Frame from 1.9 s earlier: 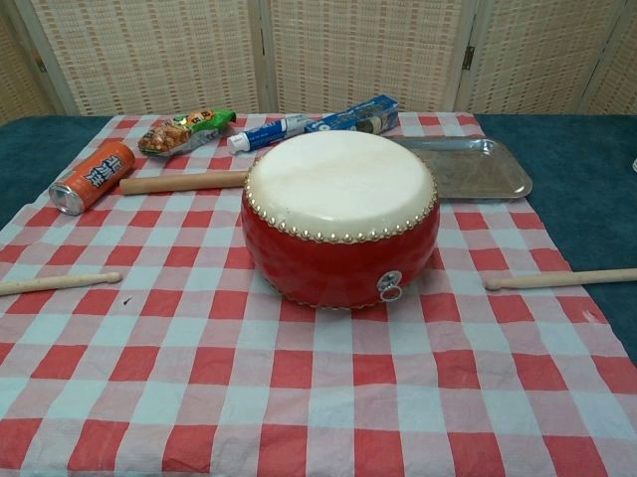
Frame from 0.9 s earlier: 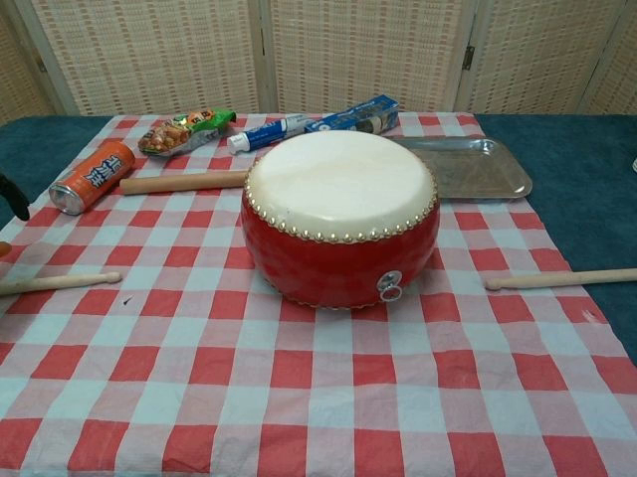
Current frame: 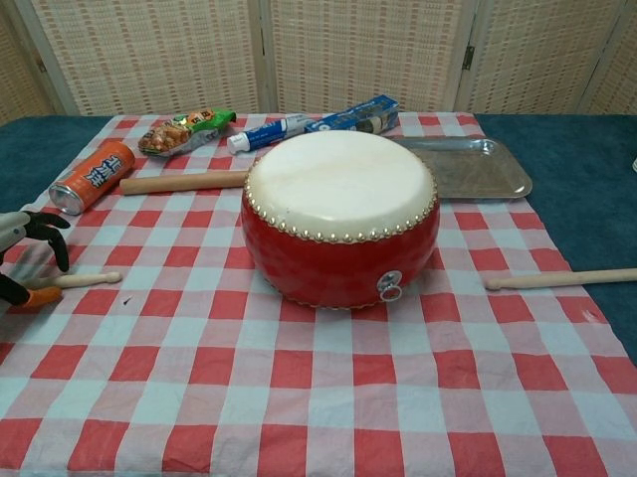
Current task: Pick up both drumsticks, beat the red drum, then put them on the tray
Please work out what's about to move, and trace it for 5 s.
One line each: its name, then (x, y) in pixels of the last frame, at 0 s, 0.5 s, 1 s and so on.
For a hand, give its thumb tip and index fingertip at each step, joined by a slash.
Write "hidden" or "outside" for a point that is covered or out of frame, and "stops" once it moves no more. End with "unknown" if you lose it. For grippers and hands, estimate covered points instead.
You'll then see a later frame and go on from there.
wooden drumstick: (48, 284) (48, 284) (29, 245) (13, 226) (5, 236) hidden hidden hidden hidden hidden hidden
left robot hand: (60, 292)/(65, 269) (62, 290)/(67, 277) (41, 240)/(44, 230) (18, 210)/(27, 200) (0, 204)/(19, 193) (0, 203)/(3, 190) (0, 221)/(0, 201) outside outside outside (11, 306)/(0, 278)

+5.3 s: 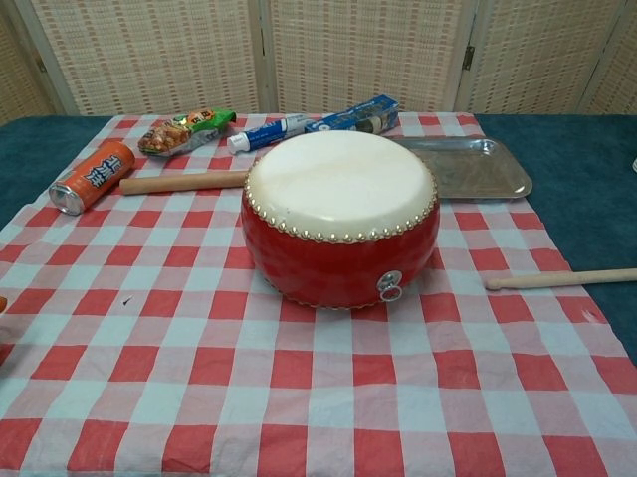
wooden drumstick: hidden hidden (8, 199) (14, 215) (12, 216) (12, 218) (10, 217) (8, 212) (8, 207) (8, 212) (7, 218)
wooden drumstick: (567, 278) (567, 278) (567, 278) (567, 278) (566, 278) (565, 277) (567, 279) (572, 243) (580, 180) (596, 219) (590, 211)
right robot hand: outside outside outside outside (570, 292)/(550, 264) (553, 289)/(541, 268) (551, 287)/(545, 270) (563, 240)/(558, 225) (585, 158)/(581, 145) (601, 167)/(580, 156) (566, 193)/(544, 181)

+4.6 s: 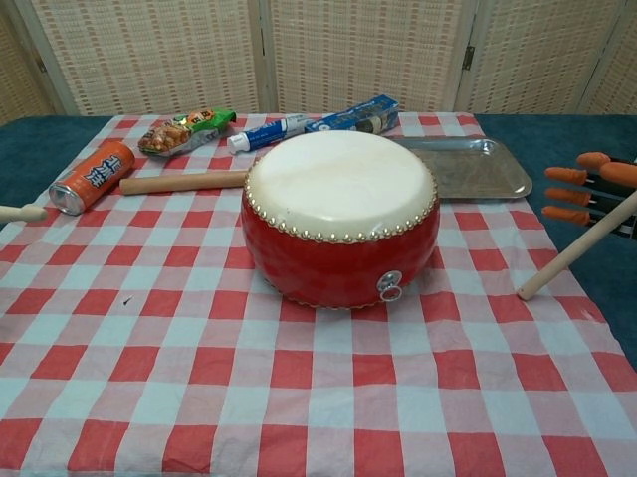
wooden drumstick: (8, 214) (7, 219) (6, 225) (6, 228) (6, 228) (6, 225) (10, 212) (41, 157) (121, 116) (185, 128) (202, 140)
wooden drumstick: (599, 231) (588, 206) (575, 197) (570, 195) (549, 196) (526, 208) (516, 202) (518, 112) (482, 113) (468, 115) (459, 108)
left robot hand: outside outside outside outside outside outside outside (33, 170)/(15, 164) (121, 135)/(92, 131) (176, 146)/(150, 141) (190, 155)/(165, 149)
right robot hand: (601, 171)/(578, 160) (557, 199)/(535, 186) (523, 225)/(537, 216) (500, 249)/(548, 239) (484, 251)/(543, 248) (482, 248)/(543, 247) (497, 231)/(550, 221) (518, 142)/(536, 129) (479, 140)/(490, 129) (466, 142)/(476, 131) (457, 136)/(468, 124)

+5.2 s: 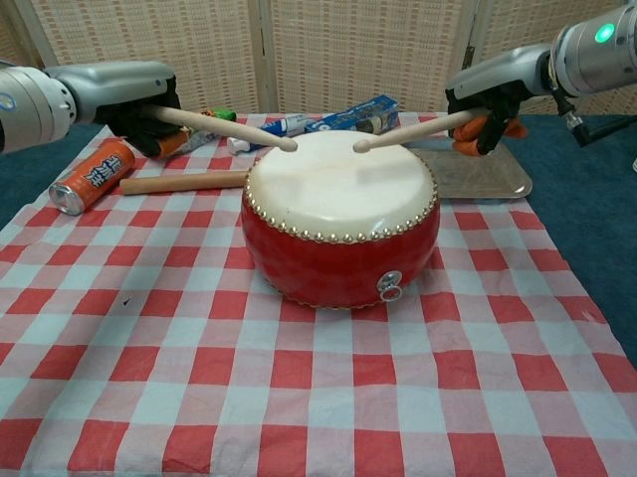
wooden drumstick: (198, 122) (199, 146) (213, 166) (209, 121) (210, 128) (222, 139) (211, 110) (208, 115) (226, 165) (176, 97) (143, 88)
wooden drumstick: (456, 119) (462, 127) (446, 81) (442, 111) (455, 136) (439, 96) (445, 129) (450, 132) (446, 74) (452, 89) (481, 89)
left robot hand: (187, 134)/(161, 129) (187, 157)/(162, 152) (200, 182)/(176, 176) (201, 136)/(175, 131) (197, 140)/(173, 136) (205, 149)/(182, 145) (196, 124)/(173, 119) (193, 129)/(170, 124) (210, 183)/(187, 177) (165, 119)/(139, 114) (136, 109)/(109, 105)
right robot hand: (454, 146)/(465, 134) (462, 152)/(473, 140) (444, 110)/(454, 98) (442, 137)/(452, 125) (460, 160)/(469, 148) (441, 123)/(451, 111) (448, 153)/(457, 141) (455, 155)/(464, 144) (446, 101)/(457, 89) (451, 116)/(463, 104) (483, 114)/(493, 103)

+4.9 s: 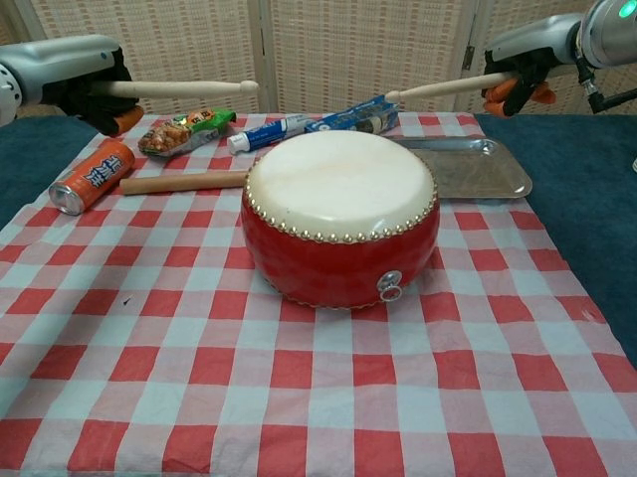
wooden drumstick: (149, 89) (118, 83) (96, 72) (89, 64) (112, 63) (165, 73) (212, 88) (244, 91) (269, 96) (279, 95) (279, 87)
wooden drumstick: (485, 81) (465, 119) (464, 149) (452, 169) stops
left robot hand: (141, 110)/(114, 106) (115, 105)/(87, 101) (97, 96)/(69, 91) (92, 90)/(63, 85) (112, 87)/(83, 82) (155, 92)/(127, 87) (194, 102)/(169, 97) (219, 103)/(195, 97) (239, 104)/(217, 98) (245, 103)/(225, 97) (243, 98)/(224, 92)
right robot hand: (485, 107)/(495, 96) (477, 140)/(484, 129) (466, 165)/(460, 149) (465, 172)/(449, 140) (465, 138)/(440, 98) (456, 101)/(414, 54) (393, 109)/(361, 70) (333, 119)/(320, 85) (291, 126)/(292, 95) (281, 126)/(290, 94) (282, 119)/(293, 87)

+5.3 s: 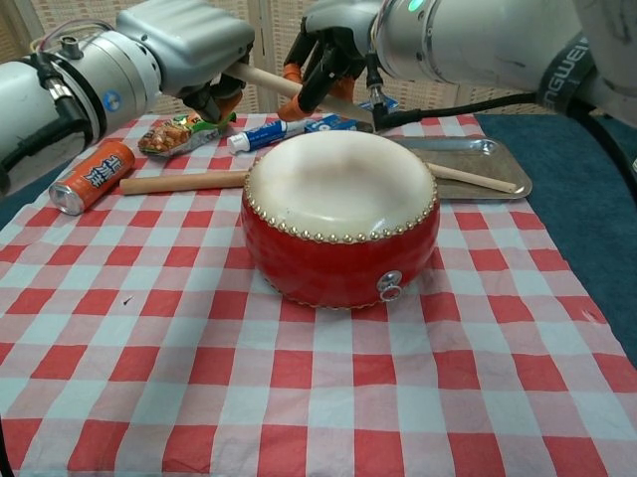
wooden drumstick: (277, 84) (294, 83) (305, 66) (330, 65) (405, 52) (454, 75) (461, 131) (468, 157) (469, 171) (474, 189) (474, 189)
left robot hand: (241, 94)/(223, 89) (232, 125)/(271, 61) (224, 133)/(265, 46) (189, 129)/(219, 40) (149, 129)/(174, 40) (110, 121)/(131, 25) (79, 117)/(97, 18) (64, 114)/(81, 14) (57, 114)/(72, 14) (50, 116)/(63, 17) outside
right robot hand: (281, 115)/(293, 84) (301, 113)/(312, 87) (315, 105)/(326, 78) (362, 104)/(371, 75) (427, 94)/(438, 65) (475, 107)/(485, 82) (483, 151)/(489, 128) (481, 168)/(480, 143) (485, 161)/(479, 123) (494, 148)/(487, 94) (500, 131)/(485, 81)

